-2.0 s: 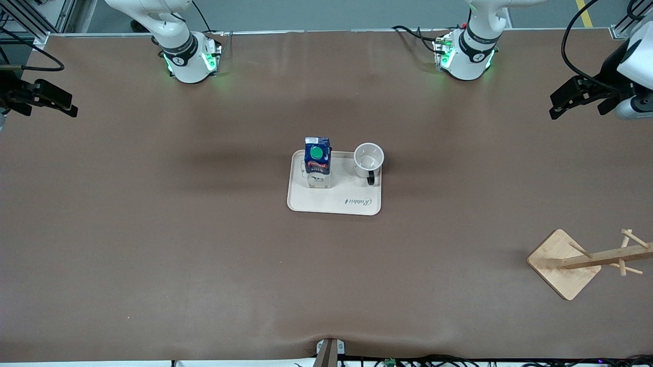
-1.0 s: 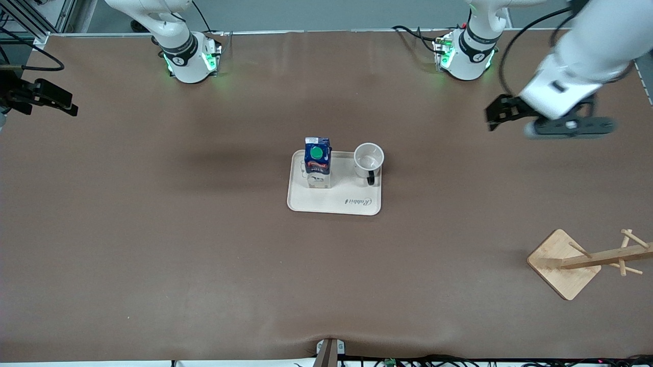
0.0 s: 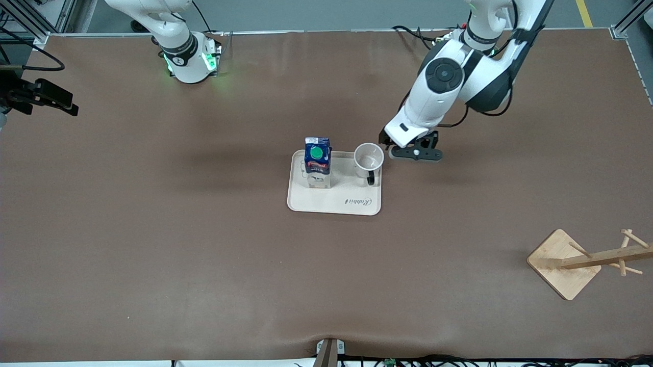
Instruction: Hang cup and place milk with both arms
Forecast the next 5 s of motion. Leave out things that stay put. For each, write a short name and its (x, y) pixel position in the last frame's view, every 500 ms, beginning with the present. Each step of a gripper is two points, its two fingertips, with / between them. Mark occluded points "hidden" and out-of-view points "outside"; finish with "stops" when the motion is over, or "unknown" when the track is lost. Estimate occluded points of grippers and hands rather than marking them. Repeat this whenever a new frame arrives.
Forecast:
white smiley mug: (368, 161) (367, 162) (365, 164) (375, 171) (398, 183) (449, 191) (503, 189) (550, 189) (584, 192) (598, 199) (612, 205)
robot's left gripper: (388, 146)/(417, 149) (371, 155)/(393, 155) (373, 159)/(381, 158) (378, 167)/(380, 167) (412, 179)/(414, 179) (467, 188)/(469, 188) (522, 187)/(524, 187) (572, 188)/(574, 189) (605, 198)/(607, 198) (622, 206)/(625, 207) (633, 211)/(635, 211)
robot's right gripper: (33, 111)/(75, 112) (33, 111)/(75, 112) (33, 110)/(76, 111) (32, 110)/(75, 111) (33, 113)/(75, 114) (40, 121)/(80, 123) (69, 138)/(106, 138) (104, 138)/(139, 138) (207, 134)/(238, 142) (291, 145)/(320, 153) (299, 149)/(329, 154)

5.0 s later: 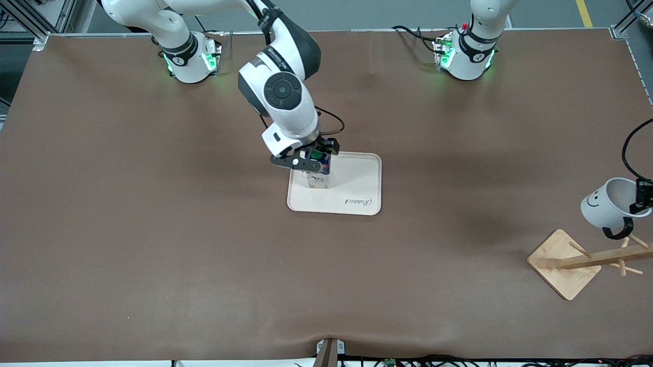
white smiley mug: (612, 205) (619, 210) (622, 222) (611, 236) (610, 240) (610, 241) (613, 234) (611, 236) stops
blue and white milk carton: (317, 162) (319, 163) (294, 152) (217, 156) (166, 160) (144, 167) (137, 172) (138, 167) stops
robot's left gripper: (633, 211)/(635, 211) (640, 215)/(643, 216) (645, 220)/(652, 222) (638, 217)/outside (616, 195)/outside (585, 163)/(628, 164) (574, 150)/(619, 150) (562, 143)/(609, 143) (569, 130)/(619, 129) (568, 117)/(615, 117) (560, 110)/(607, 110)
robot's right gripper: (299, 149)/(329, 154) (309, 152)/(334, 156) (279, 144)/(301, 152) (202, 149)/(225, 155) (144, 156)/(166, 157) (124, 162)/(145, 164) (117, 168)/(135, 169) (110, 166)/(136, 168) (106, 164)/(133, 166) (85, 164)/(115, 165) (50, 179)/(85, 179)

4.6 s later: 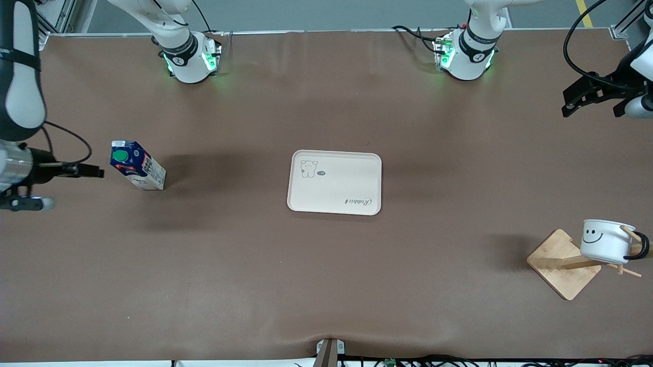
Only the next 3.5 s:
robot's right gripper: (72, 172)/(103, 173) (45, 169)/(82, 167) (19, 115)/(65, 112) (28, 100)/(73, 100) stops

